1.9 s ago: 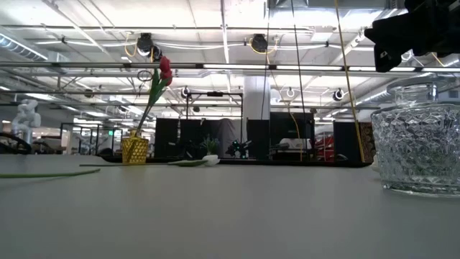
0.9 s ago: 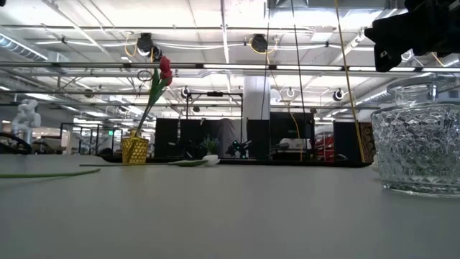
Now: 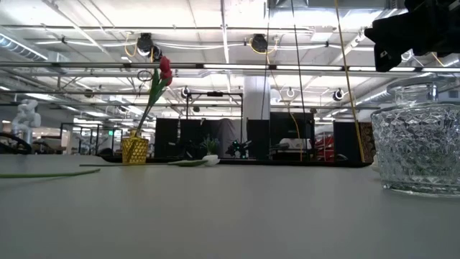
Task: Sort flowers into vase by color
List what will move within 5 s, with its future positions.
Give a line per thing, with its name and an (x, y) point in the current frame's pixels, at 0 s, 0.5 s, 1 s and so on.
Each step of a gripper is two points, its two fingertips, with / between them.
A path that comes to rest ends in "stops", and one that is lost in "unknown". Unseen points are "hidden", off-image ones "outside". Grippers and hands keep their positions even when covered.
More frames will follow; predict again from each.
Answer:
robot's left gripper: outside outside outside outside (100, 14)/(89, 2) (111, 26)/(108, 19) (128, 29)/(130, 24) (149, 55)/(153, 55) (168, 84)/(173, 84) (180, 101)/(185, 101) (165, 117)/(170, 119)

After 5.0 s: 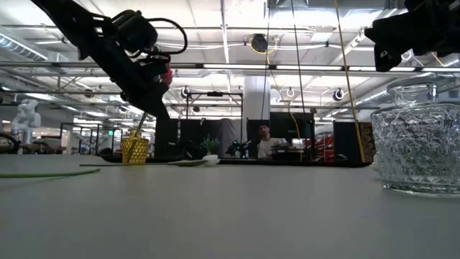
robot's left gripper: (165, 118)/(170, 119) (169, 120)/(174, 119) (169, 139)/(174, 140) (170, 141)/(175, 144) (175, 138)/(181, 139) (179, 135)/(186, 135) (170, 140)/(178, 140) (173, 151)/(181, 152) (176, 153)/(182, 155) (172, 155)/(179, 158) (171, 158)/(178, 159)

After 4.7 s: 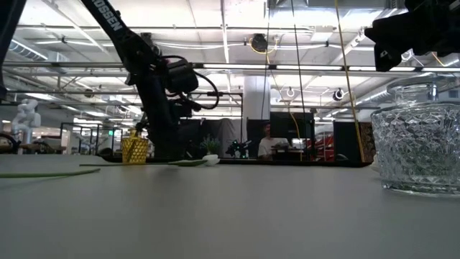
robot's left gripper: (171, 156)/(178, 159) (171, 158)/(178, 160) (172, 159)/(180, 158) (179, 149)/(187, 149) (183, 145)/(189, 145) (178, 148)/(185, 147) (177, 159)/(184, 159) (175, 160)/(182, 160) (171, 162)/(178, 162) (165, 163)/(172, 164) (167, 164)/(172, 164)

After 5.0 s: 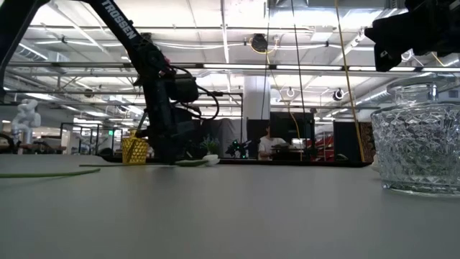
white tulip with green stem: (160, 163) (158, 164) (159, 165) (171, 153) (193, 120) (214, 91) (235, 64) (254, 35) (266, 15) (272, 8) (273, 7)
robot's left gripper: (167, 164)/(172, 164) (166, 165)/(166, 165) (169, 165)/(169, 165) (178, 157)/(178, 157) (203, 116)/(203, 116) (221, 83)/(221, 83) (237, 63)/(237, 63) (257, 21)/(257, 21) (268, 10)/(268, 10) outside outside
robot's right gripper: (372, 27)/(365, 33) (372, 26)/(365, 33) (372, 27)/(365, 33) (372, 27)/(365, 33) (372, 27)/(365, 33) (372, 27)/(365, 33) (372, 27)/(365, 33) (372, 25)/(365, 31) (365, 25)/(360, 33) (352, 24)/(348, 29) (330, 12)/(325, 23)

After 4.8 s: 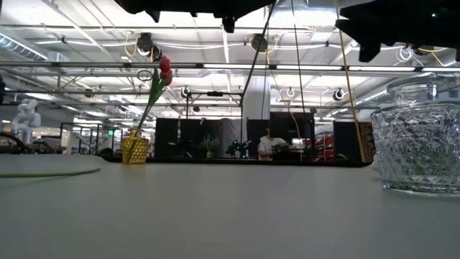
white tulip with green stem: (273, 7) (273, 6) (273, 6) (273, 4) (273, 4) (273, 4) (273, 4) (273, 4) (274, 4) (286, 2) (336, 0)
robot's left gripper: outside outside outside outside outside outside outside outside outside (273, 7)/(273, 6) (265, 26)/(266, 25)
robot's right gripper: (339, 15)/(334, 24) outside/(313, 12) outside outside outside outside outside outside outside outside outside

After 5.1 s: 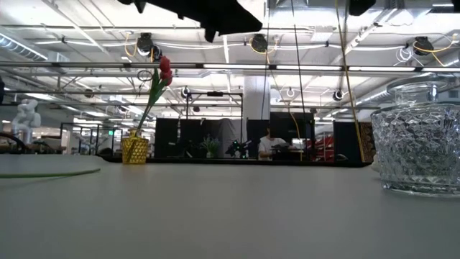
white tulip with green stem: (347, 0) (376, 0) (395, 0) (394, 2) (383, 6) (373, 17) (363, 27) stops
robot's left gripper: (260, 26)/(261, 24) (250, 24)/(250, 23) (250, 23)/(251, 22) (250, 23)/(251, 21) (250, 23)/(251, 21) (250, 23)/(251, 21) (250, 24)/(251, 23) (251, 21)/(251, 19) stops
robot's right gripper: outside outside outside outside outside outside (403, 28)/(388, 51) (424, 85)/(424, 104) (434, 118)/(437, 131) (443, 142)/(448, 151) (446, 163)/(452, 167)

